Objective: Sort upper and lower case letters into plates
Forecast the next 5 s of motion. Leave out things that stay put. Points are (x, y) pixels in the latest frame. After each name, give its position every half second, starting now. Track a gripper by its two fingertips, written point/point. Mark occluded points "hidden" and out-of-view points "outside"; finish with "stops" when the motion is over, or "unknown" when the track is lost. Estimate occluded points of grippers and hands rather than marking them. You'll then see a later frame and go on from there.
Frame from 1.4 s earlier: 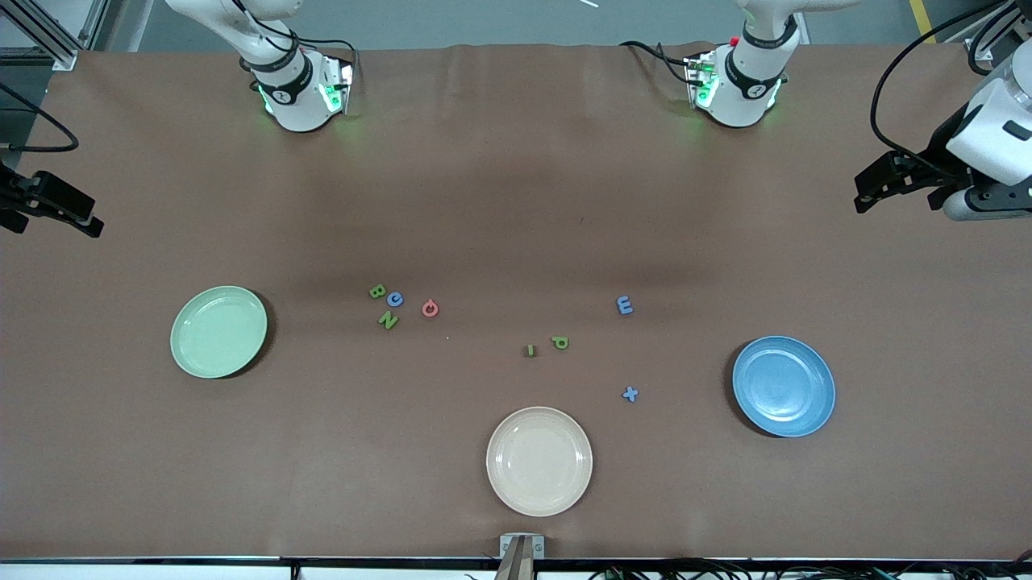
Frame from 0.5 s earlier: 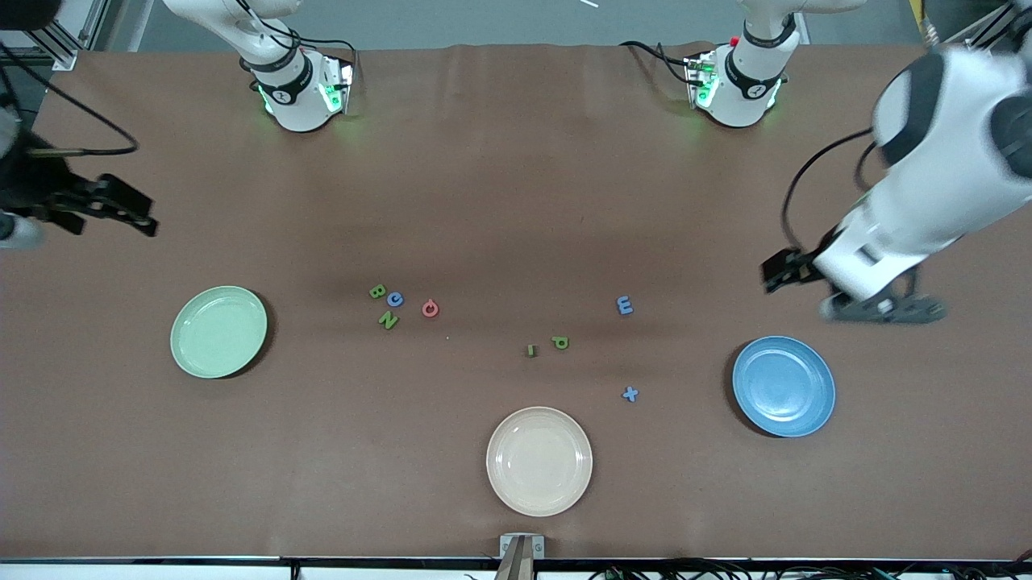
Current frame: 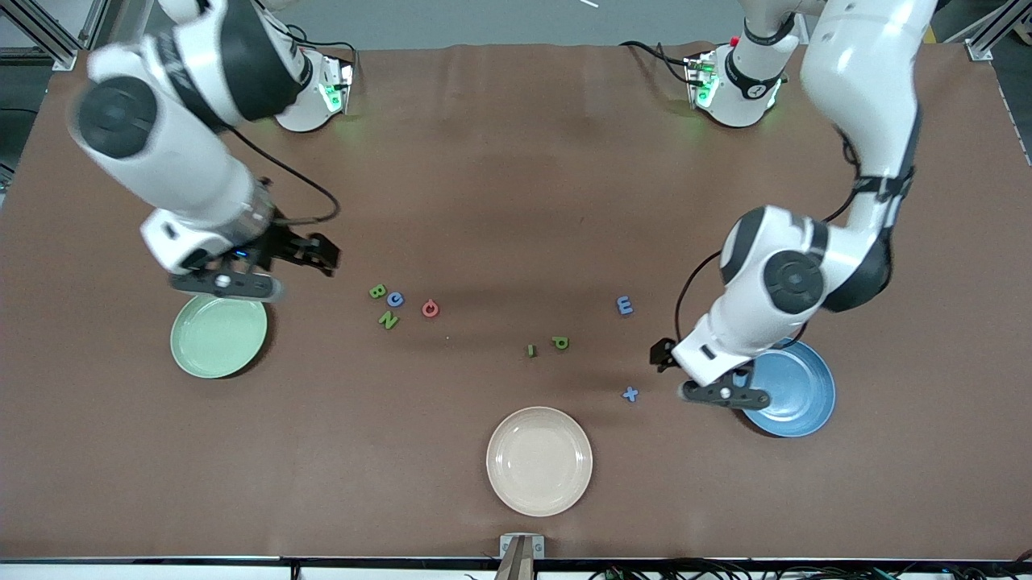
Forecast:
red letter Q: (431, 308) (431, 308) (431, 308) hidden hidden (431, 308) (430, 309) (428, 316) (320, 317) hidden hidden
blue letter x: (630, 393) hidden hidden hidden hidden hidden hidden (776, 362) stops
robot's left gripper: (661, 368)/(711, 374) (616, 388)/(659, 401) (615, 387)/(644, 397) (619, 393)/(633, 398) (664, 415)/(676, 418) (773, 383)/(786, 384) (767, 362)/(798, 362) (650, 333)/(693, 319) (598, 312)/(631, 296) (614, 311)/(640, 297) (616, 311)/(627, 305)
robot's right gripper: (271, 265)/(328, 269) (373, 279)/(422, 285) (398, 303)/(442, 309) (419, 303)/(459, 306) (417, 302)/(457, 305) (420, 305)/(452, 307) (426, 310)/(443, 311) (424, 313)/(439, 314) (317, 317)/(335, 316) (206, 333)/(223, 329) (224, 326)/(240, 322)

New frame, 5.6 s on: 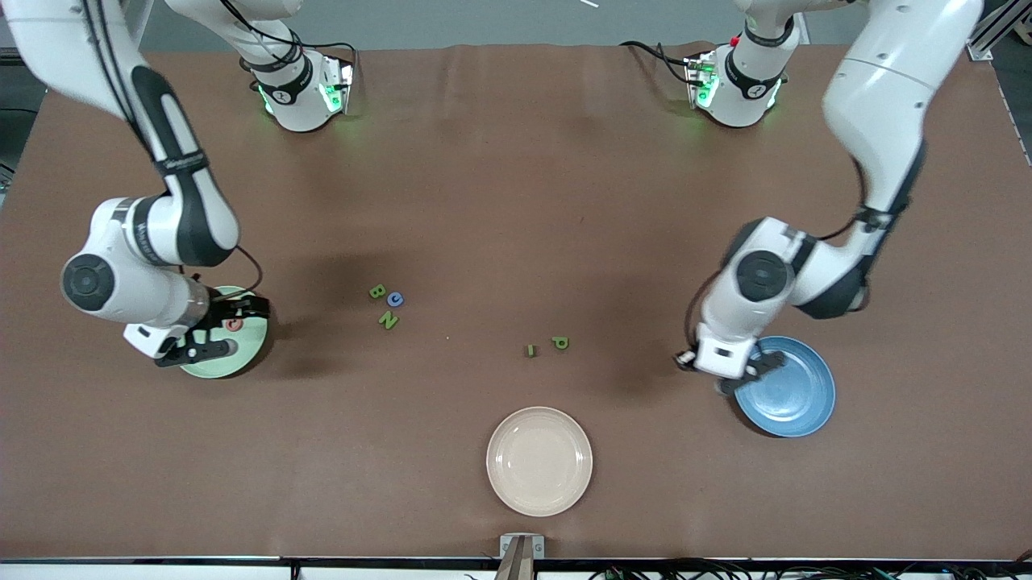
green letter N: (387, 321) (387, 321) hidden hidden hidden hidden hidden hidden hidden hidden (218, 345)
robot's left gripper: (692, 367)/(703, 362) (789, 389)/(801, 385) (767, 394)/(799, 386) (639, 364)/(679, 347) (569, 345)/(598, 323) (558, 355)/(579, 331) (554, 350)/(571, 330) (570, 359)/(580, 349) (691, 391)/(703, 383) (783, 385)/(796, 378) (754, 386)/(785, 370)
robot's right gripper: (225, 322)/(267, 314) (328, 313)/(370, 324) (376, 319)/(408, 338) (378, 319)/(404, 335) (384, 322)/(400, 331) (386, 321)/(398, 328) (356, 317)/(370, 323) (225, 337)/(240, 338) (214, 348)/(228, 346) (206, 354)/(233, 351) (251, 317)/(297, 323)

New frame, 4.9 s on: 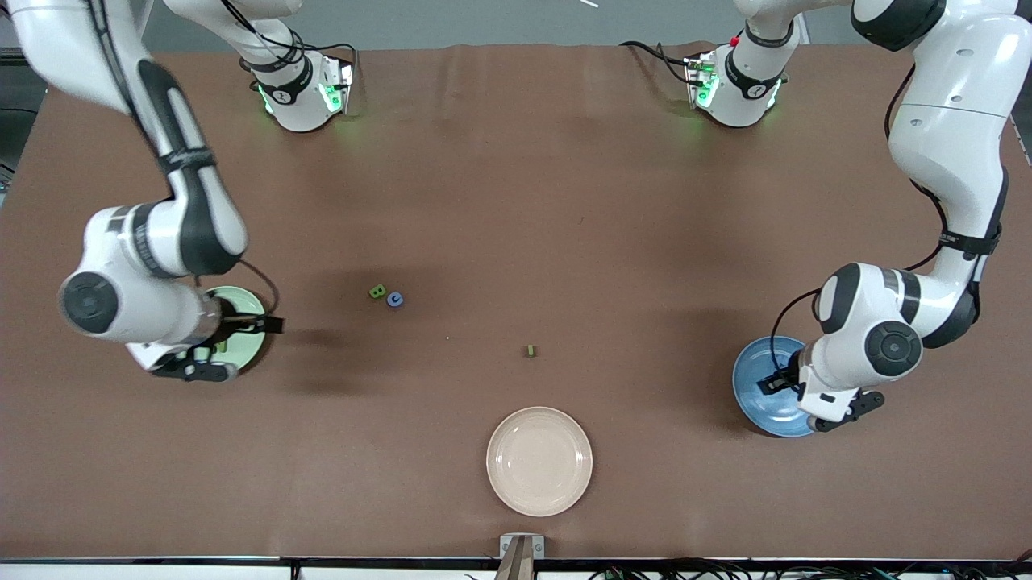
green letter i: (531, 350) (531, 350) (531, 350) hidden hidden hidden hidden hidden hidden hidden (797, 359)
robot's left gripper: (766, 385)/(794, 371) (643, 366)/(684, 352) (557, 345)/(592, 339) (529, 351)/(556, 346) (519, 349)/(544, 345) (530, 349)/(537, 348) (546, 358)/(550, 357) (657, 386)/(662, 384) (772, 380)/(777, 379) (797, 376)/(807, 374) (810, 383)/(854, 376)
robot's right gripper: (233, 325)/(278, 328) (338, 303)/(379, 319) (365, 292)/(401, 311) (385, 291)/(417, 311) (391, 295)/(420, 314) (391, 295)/(420, 315) (386, 293)/(417, 314) (387, 293)/(417, 313) (388, 295)/(416, 314) (390, 300)/(413, 315) (385, 303)/(406, 318)

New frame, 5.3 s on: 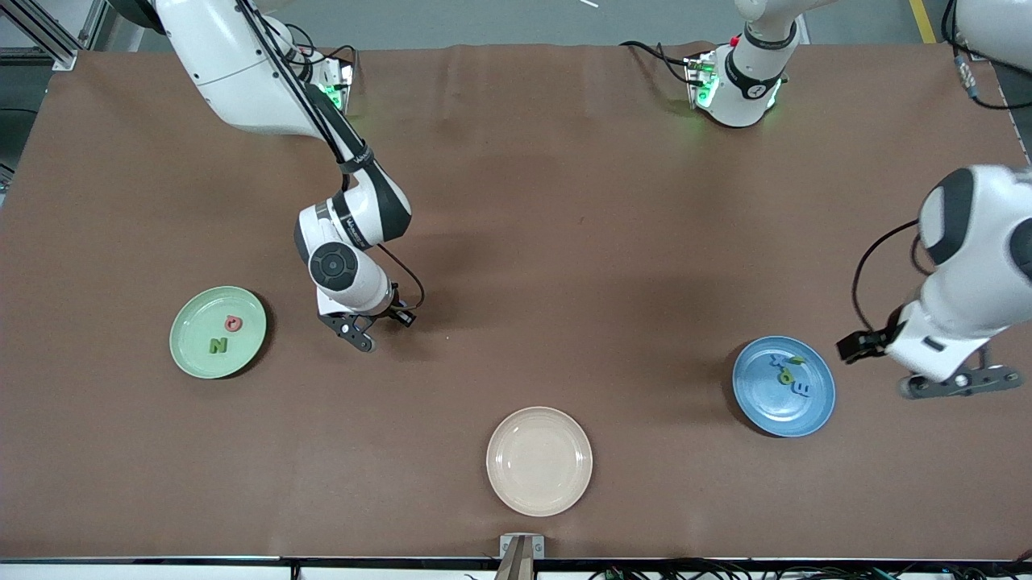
robot's left gripper: (848, 360)/(907, 352) (902, 310)/(971, 302) (913, 280)/(981, 273) (910, 270)/(980, 263) (908, 270)/(978, 263) (901, 256)/(973, 251) (873, 234)/(943, 230) (866, 215)/(934, 211) (866, 216)/(934, 212) (861, 220)/(930, 217) (860, 220)/(928, 217)
robot's right gripper: (389, 306)/(405, 317) (393, 308)/(404, 316) (382, 301)/(395, 309) (247, 322)/(262, 325) (196, 330)/(211, 329) (203, 327)/(217, 326) (194, 320)/(231, 319) (308, 290)/(352, 297) (361, 299)/(402, 285) (355, 306)/(392, 287) (359, 301)/(391, 284)

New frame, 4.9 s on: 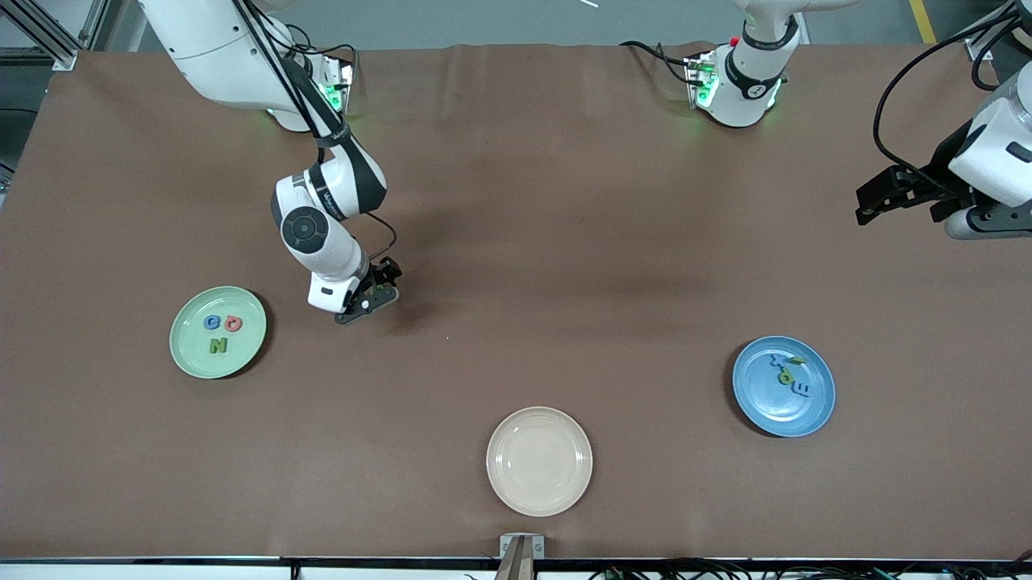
robot's right gripper: (357, 302)/(392, 283) (362, 300)/(389, 286) (370, 298)/(385, 289) (332, 302)/(346, 296) (205, 322)/(220, 314) (227, 352)/(240, 344) (209, 359)/(242, 341) (145, 288)/(197, 280) (89, 245)/(148, 245) (27, 225)/(92, 227) (13, 226)/(81, 229)

